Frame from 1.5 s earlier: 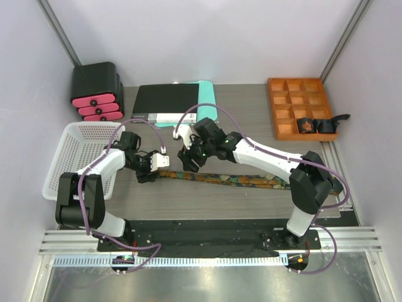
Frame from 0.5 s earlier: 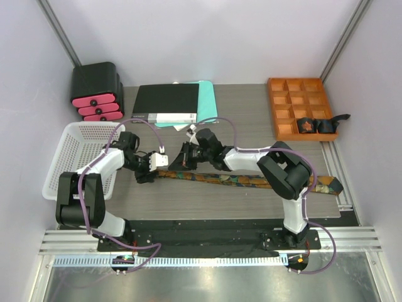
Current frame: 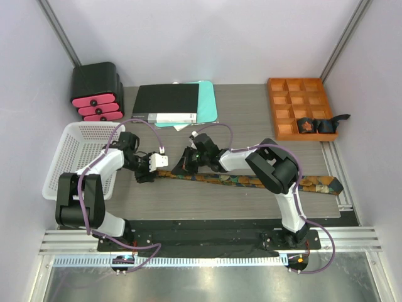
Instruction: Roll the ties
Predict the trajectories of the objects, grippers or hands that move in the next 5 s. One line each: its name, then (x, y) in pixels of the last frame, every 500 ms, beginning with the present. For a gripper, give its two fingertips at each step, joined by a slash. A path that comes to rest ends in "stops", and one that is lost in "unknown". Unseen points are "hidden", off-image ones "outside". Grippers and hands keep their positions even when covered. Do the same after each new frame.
robot's left gripper: (154, 170)/(154, 181) (155, 173)/(155, 178) (172, 171)/(172, 175) (173, 173)/(173, 176) (174, 172)/(173, 175) (173, 172)/(173, 177) (168, 166)/(167, 178) (169, 171)/(169, 176) (178, 173)/(177, 176) stops
robot's right gripper: (173, 173)/(173, 173) (173, 175)/(173, 175) (173, 175)/(173, 175) (179, 168)/(182, 170) (175, 171)/(179, 173) (177, 174)/(177, 174) (180, 176)/(180, 176) (181, 177)/(181, 177) (181, 176)/(181, 176) (182, 174)/(185, 176) (181, 171)/(184, 174)

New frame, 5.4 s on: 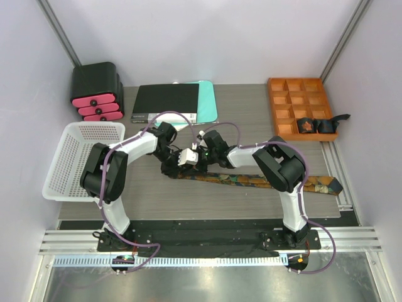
orange and green patterned tie: (257, 181) (259, 181) (260, 181) (261, 181) (265, 181) stops
robot's left gripper: (177, 174)/(177, 178) (175, 167)/(174, 179) (176, 164)/(175, 176) (180, 170)/(179, 176) (191, 170)/(190, 177) (190, 173)/(190, 179) (190, 173)/(189, 178) (184, 166)/(184, 179) (179, 165)/(179, 177) (188, 170)/(187, 175) (191, 173)/(190, 177)
robot's right gripper: (182, 174)/(182, 174) (187, 173)/(187, 173) (189, 174)/(189, 174) (189, 174)/(189, 174) (190, 174)/(190, 174) (192, 174)/(193, 174) (191, 173)/(192, 173) (191, 175)/(192, 175) (191, 175)/(192, 175) (191, 175)/(192, 176) (195, 174)/(197, 175)

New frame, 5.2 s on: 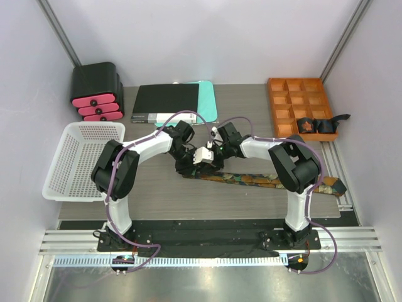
orange and green patterned tie: (265, 181) (265, 181) (267, 181) (268, 181) (268, 181) (272, 183) (275, 185) stops
robot's left gripper: (191, 173)/(190, 177) (191, 172)/(190, 177) (190, 169)/(189, 179) (185, 163)/(186, 178) (189, 171)/(188, 178) (190, 172)/(192, 186) (194, 184)/(199, 201) (199, 185)/(203, 200) (205, 189)/(207, 195) (203, 183)/(204, 188) (201, 187)/(202, 192)
robot's right gripper: (197, 171)/(200, 173) (191, 170)/(195, 172) (196, 173)/(196, 173) (200, 175)/(200, 175) (198, 175)/(198, 175) (203, 183)/(203, 183) (210, 189)/(210, 189) (211, 190)/(211, 191) (211, 190)/(211, 190) (206, 183)/(208, 184) (211, 168)/(214, 170)

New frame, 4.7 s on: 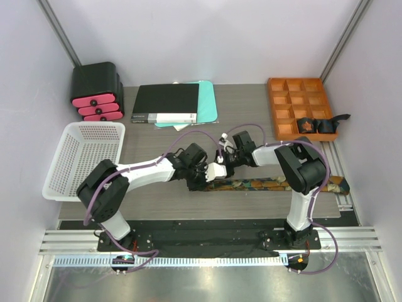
orange and green patterned tie: (276, 184) (276, 184) (276, 184) (276, 184) (278, 184) (282, 184) (284, 184) (284, 184) (284, 184) (285, 184) (287, 184)
robot's left gripper: (202, 185)/(203, 190) (201, 187)/(202, 192) (201, 187)/(202, 191) (205, 185)/(206, 189) (208, 187)/(209, 190) (216, 184)/(216, 188) (219, 182)/(220, 185) stops
robot's right gripper: (207, 177)/(210, 178) (211, 172)/(214, 174) (212, 185)/(214, 186) (212, 186)/(212, 186) (211, 186)/(212, 186) (217, 170)/(222, 173) (230, 131)/(234, 137) (242, 117)/(246, 122) (236, 174)/(240, 180) (224, 176)/(228, 180) (228, 180)/(228, 180)

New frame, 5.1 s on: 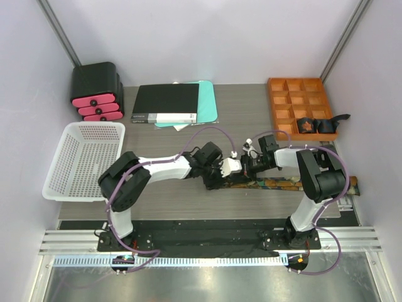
orange and green patterned tie: (288, 184) (289, 184) (286, 182) (282, 181) (281, 179) (281, 179) (281, 179) (279, 179) (275, 178) stops
robot's left gripper: (217, 179)/(219, 187) (210, 176)/(215, 190) (221, 178)/(223, 190) (218, 180)/(219, 185) (215, 180)/(216, 185) (215, 180)/(216, 184) (203, 175)/(209, 189) (203, 165)/(212, 184) (204, 175)/(212, 189) (209, 179)/(213, 192) (214, 179)/(216, 186)
robot's right gripper: (230, 182)/(230, 182) (233, 186)/(233, 186) (229, 184)/(229, 184) (221, 180)/(223, 182) (225, 173)/(229, 176) (219, 178)/(219, 178) (228, 179)/(229, 179) (224, 181)/(224, 181) (217, 180)/(217, 180) stops

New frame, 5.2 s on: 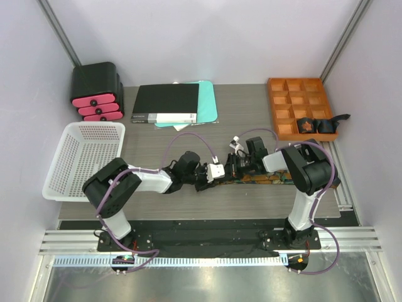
orange and green patterned tie: (275, 178) (276, 178) (277, 177) (277, 176) (275, 175) (271, 173) (268, 175) stops
robot's left gripper: (214, 180)/(215, 185) (217, 177)/(218, 182) (218, 177)/(219, 182) (212, 173)/(214, 184) (207, 168)/(211, 184) (215, 172)/(217, 184) (214, 179)/(215, 184) (212, 183)/(212, 188) (211, 183)/(212, 188) (204, 176)/(207, 188) (208, 174)/(213, 190)
robot's right gripper: (217, 180)/(218, 180) (227, 176)/(233, 179) (222, 172)/(227, 175) (228, 177)/(228, 177) (227, 177)/(227, 177) (220, 177)/(220, 178) (218, 177)/(220, 178) (216, 178)/(221, 181) (210, 181)/(211, 182) (218, 181)/(218, 181) (221, 182)/(221, 182)

